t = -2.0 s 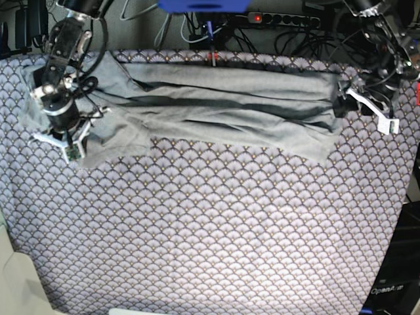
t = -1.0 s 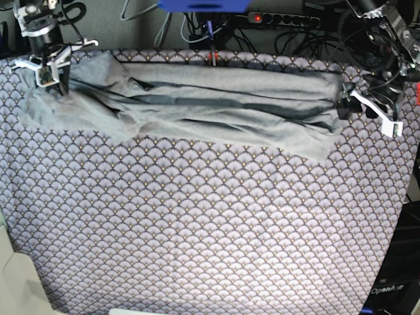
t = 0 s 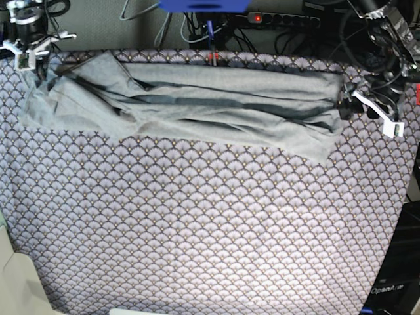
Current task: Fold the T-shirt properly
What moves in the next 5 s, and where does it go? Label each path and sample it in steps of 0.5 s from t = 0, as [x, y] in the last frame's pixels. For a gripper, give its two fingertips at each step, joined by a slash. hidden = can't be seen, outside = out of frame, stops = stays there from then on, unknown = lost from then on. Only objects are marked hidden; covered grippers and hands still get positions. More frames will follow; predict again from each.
robot's right gripper: [46, 77]/[45, 77] [78, 69]/[71, 70] [107, 54]/[101, 56] [113, 59]/[106, 61] [114, 61]/[108, 63] [112, 57]/[93, 63] [116, 56]/[97, 61] [117, 65]/[109, 67] [100, 65]/[97, 65] [96, 87]/[94, 88] [83, 101]/[81, 102]

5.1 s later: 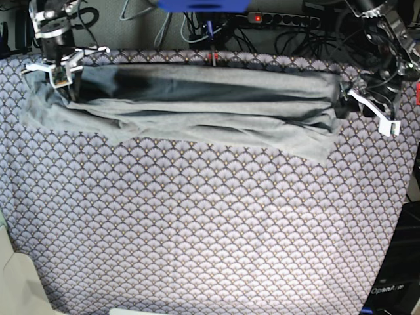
robot's right gripper: [77, 101]/[74, 102] [60, 111]/[58, 111] [76, 86]/[74, 87] [74, 81]/[67, 83] [70, 79]/[63, 80] [49, 81]/[42, 82] [51, 133]/[43, 134] [85, 150]/[70, 156] [77, 152]/[57, 158] [82, 148]/[63, 154] [81, 149]/[80, 149]

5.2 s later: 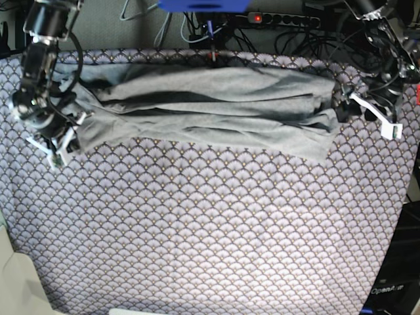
robot's left gripper: [364, 120]/[339, 120] [365, 120]/[340, 120] [365, 119]/[340, 119] [367, 120]/[343, 119] [367, 120]/[342, 119] [366, 120]/[342, 119] [366, 120]/[342, 119] [366, 124]/[341, 123] [362, 123]/[350, 122] [379, 110]/[379, 110] [369, 112]/[369, 112]
robot's right gripper: [79, 146]/[78, 147] [82, 120]/[80, 121] [61, 98]/[60, 98] [67, 72]/[66, 73] [64, 73]/[58, 76] [35, 93]/[29, 95] [34, 95]/[28, 96] [30, 103]/[27, 103] [31, 101]/[29, 101] [40, 102]/[37, 102] [42, 102]/[40, 102]

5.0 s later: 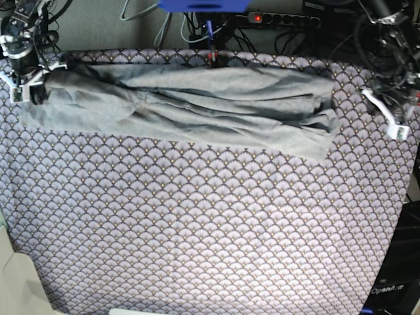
robot's left gripper: [369, 112]/[369, 112] [364, 128]/[346, 124] [350, 129]/[328, 125] [340, 126]/[318, 124] [326, 129]/[309, 126] [321, 127]/[319, 127] [326, 124]/[324, 123] [328, 118]/[326, 117] [328, 110]/[326, 109] [332, 114]/[322, 110] [332, 114]/[319, 109]
robot's right gripper: [42, 102]/[40, 102] [45, 103]/[42, 103] [49, 104]/[46, 104] [50, 104]/[47, 104] [52, 105]/[49, 105] stops

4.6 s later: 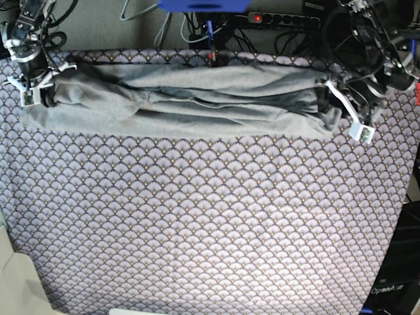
grey T-shirt: [181, 101] [181, 101] [181, 100] [179, 98] [177, 96] [178, 97] [178, 98] [178, 98] [178, 98] [178, 98] [172, 100]
robot's left gripper: [334, 114]/[319, 109] [328, 108]/[318, 105] [325, 102]/[325, 102] [319, 79]/[319, 78] [320, 75]/[315, 73] [329, 78]/[312, 72] [360, 82]/[343, 78] [362, 108]/[346, 107] [350, 104]/[323, 101] [325, 104]/[298, 100] [308, 101]/[305, 101]

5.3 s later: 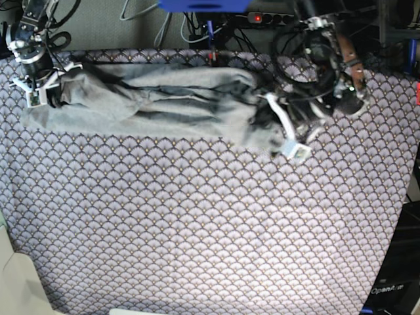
grey T-shirt: [161, 102] [140, 103] [127, 101] [126, 100] [128, 99] stops
robot's left gripper: [263, 121]/[260, 119] [191, 129]/[189, 126] [164, 119]/[161, 116] [163, 121]/[144, 101] [188, 137]/[180, 131] [179, 130]/[179, 130] [172, 117]/[172, 117] [188, 133]/[188, 132] [190, 129]/[190, 129] [200, 129]/[200, 129] [201, 129]/[200, 129]
robot's right gripper: [61, 105]/[58, 105] [62, 102]/[60, 103] [62, 103]/[59, 103] [62, 103]/[59, 103] [62, 103]/[59, 103] [61, 103]/[59, 103] [61, 103]/[59, 103] [46, 114]/[43, 115] [28, 114]/[17, 114] [23, 106]/[4, 105] [28, 102]/[12, 101]

